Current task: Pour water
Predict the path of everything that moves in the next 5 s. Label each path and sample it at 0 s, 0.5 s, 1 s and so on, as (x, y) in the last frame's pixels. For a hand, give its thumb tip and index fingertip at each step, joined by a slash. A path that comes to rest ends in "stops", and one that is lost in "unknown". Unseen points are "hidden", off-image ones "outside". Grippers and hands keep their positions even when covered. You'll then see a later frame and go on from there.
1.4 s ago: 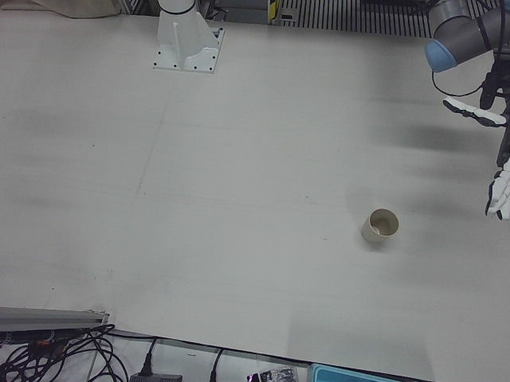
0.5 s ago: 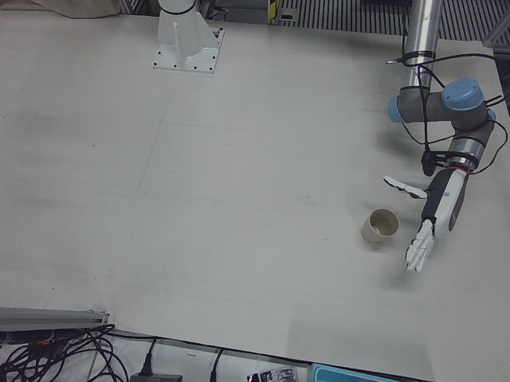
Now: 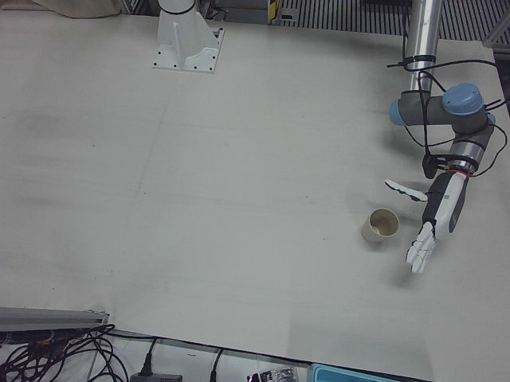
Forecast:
white five-fingered robot hand: (386, 181)/(410, 262) (381, 184)/(404, 263) (376, 186)/(399, 264) (372, 189)/(393, 265) (368, 191)/(386, 267) (366, 191)/(377, 256) (367, 191)/(368, 234) (364, 200)/(366, 235) (361, 209)/(365, 236) (359, 215)/(362, 237) (355, 214)/(359, 236)

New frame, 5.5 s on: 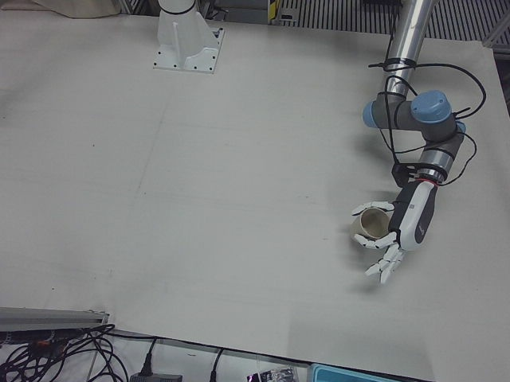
beige cup: (371, 225) (373, 224) (375, 223) (377, 223) (346, 218) (276, 198) (190, 169) (103, 130) (31, 92) (25, 101) (19, 110)
white five-fingered robot hand: (352, 213)/(355, 236) (355, 213)/(357, 235) (357, 213)/(359, 233) (359, 213)/(361, 234) (329, 207)/(328, 229) (266, 186)/(259, 207) (188, 156)/(173, 178) (103, 120)/(82, 136) (28, 88)/(4, 97) (22, 97)/(2, 107) (17, 106)/(0, 117)

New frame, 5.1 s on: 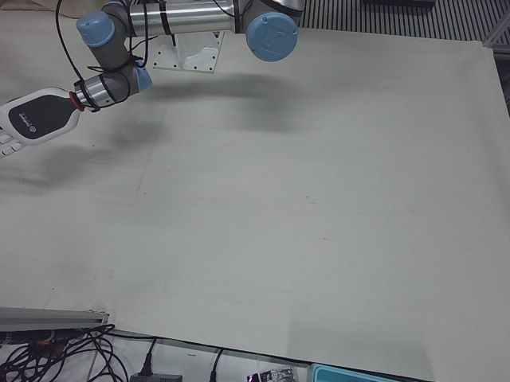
beige cup: (18, 111) (19, 114) (17, 115) (34, 128) (74, 157) (91, 174) (106, 189) (177, 206) (260, 219) (311, 222) (331, 225)
white five-fingered robot hand: (16, 107)/(0, 118) (16, 110)/(0, 120) (14, 110)/(0, 121) (33, 121)/(16, 135) (76, 145)/(51, 167) (93, 159)/(67, 184) (107, 172)/(82, 199) (172, 189)/(154, 216) (250, 205)/(239, 230) (299, 210)/(293, 232) (319, 214)/(315, 237)

